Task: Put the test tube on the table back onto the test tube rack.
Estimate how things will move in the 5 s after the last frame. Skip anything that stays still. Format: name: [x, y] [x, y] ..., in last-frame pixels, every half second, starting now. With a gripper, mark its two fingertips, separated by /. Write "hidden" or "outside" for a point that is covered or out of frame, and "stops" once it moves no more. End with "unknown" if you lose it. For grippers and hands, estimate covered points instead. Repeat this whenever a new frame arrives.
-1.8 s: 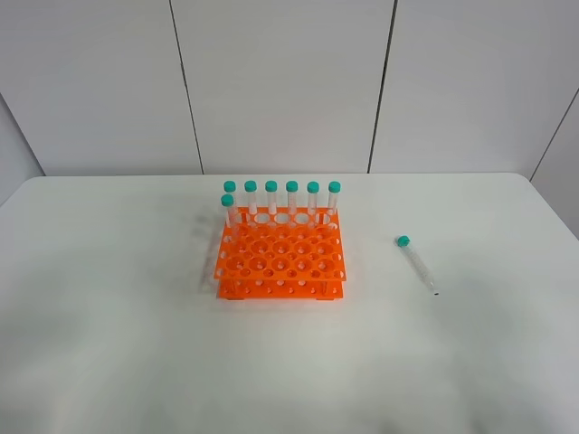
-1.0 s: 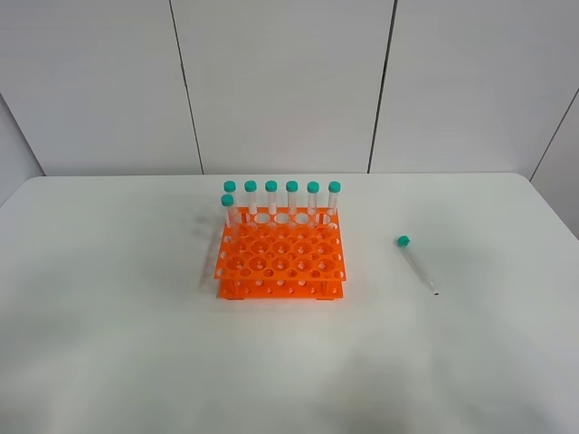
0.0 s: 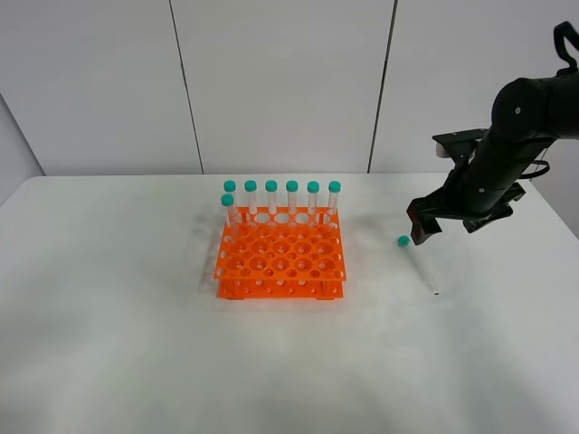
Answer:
clear test tube with teal cap: [418, 263] [418, 263] [418, 263] [418, 263] [420, 256] [434, 222] [457, 198] [365, 206] [311, 235] [285, 250] [285, 250]
right gripper: [417, 243]/[470, 231] [413, 255]/[463, 245] [408, 266]/[456, 258] [404, 278]/[449, 271] [416, 272]/[438, 268] [432, 239]/[446, 235] [456, 219]/[471, 216] [367, 231]/[385, 240] [313, 258]/[331, 259] [288, 270]/[306, 269] [288, 270]/[306, 269]

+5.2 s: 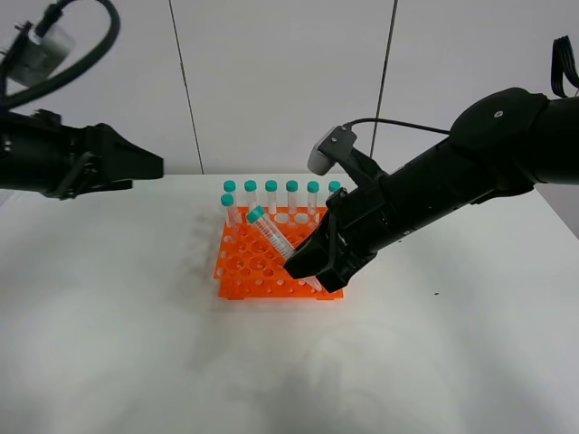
left gripper: [163, 168]/[150, 166] [240, 179]/[226, 178] [276, 180]/[260, 179] [280, 200]/[263, 196] [279, 202]/[263, 198] [278, 200]/[262, 196] [271, 202]/[266, 199] stops
right gripper: [288, 270]/[306, 269] [288, 270]/[306, 269] [281, 266]/[299, 263] [281, 266]/[299, 263] [282, 265]/[300, 262] [282, 263]/[301, 260] [282, 262]/[300, 259] [272, 271]/[305, 251] [285, 246]/[316, 229] [360, 199]/[390, 194] [441, 194]/[508, 182]

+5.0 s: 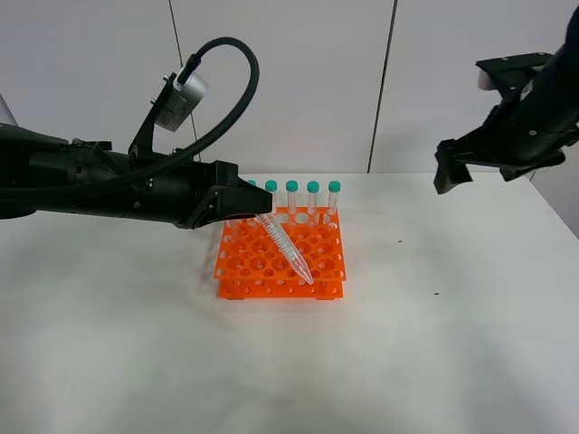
clear test tube with teal cap: [281, 242] [281, 242] [281, 242] [281, 242] [281, 242] [272, 193] [245, 179] [247, 186] [255, 193] [262, 200] [257, 193]
left gripper: [271, 202]/[266, 199] [271, 202]/[266, 199] [271, 202]/[266, 199] [271, 202]/[266, 199] [271, 202]/[266, 199] [255, 150]/[248, 148] [232, 138]/[227, 136] [245, 156]/[239, 148] [264, 176]/[257, 161] [283, 196]/[275, 174] [278, 178]/[266, 162]
right gripper: [439, 193]/[506, 180] [467, 215]/[538, 210] [515, 288]/[577, 285] outside outside outside outside outside outside outside outside

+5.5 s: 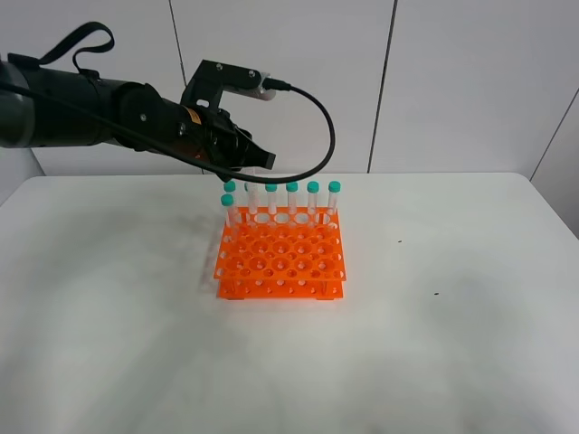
clear test tube with teal cap: [252, 185] [252, 195] [249, 199] [248, 208] [251, 215] [251, 215] [251, 215] [250, 216] stops
left gripper: [272, 162]/[257, 150] [273, 173]/[257, 160] [269, 177]/[254, 164] [267, 188]/[253, 174] [271, 196]/[257, 182] stops

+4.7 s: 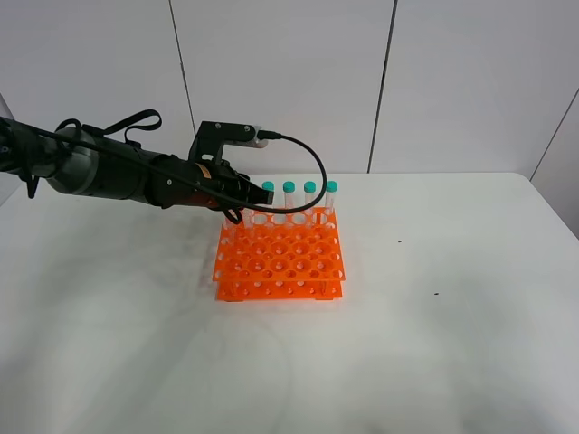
left gripper: [271, 198]/[255, 184] [271, 200]/[255, 186] [271, 202]/[255, 187] [269, 201]/[254, 186] [268, 202]/[253, 187] [269, 206]/[253, 191] [269, 209]/[253, 194] stops

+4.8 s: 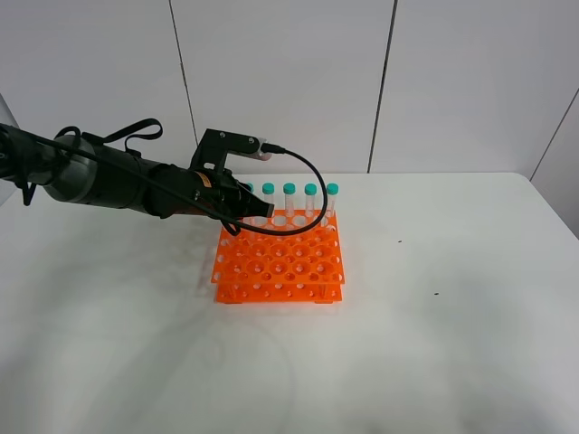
left gripper: [271, 211]/[254, 195] [273, 210]/[254, 189] [274, 192]/[256, 171] [254, 173]/[236, 155] [193, 184]/[153, 180] [133, 200]/[88, 198] [72, 245]/[33, 245] [3, 345]/[0, 348] outside outside outside

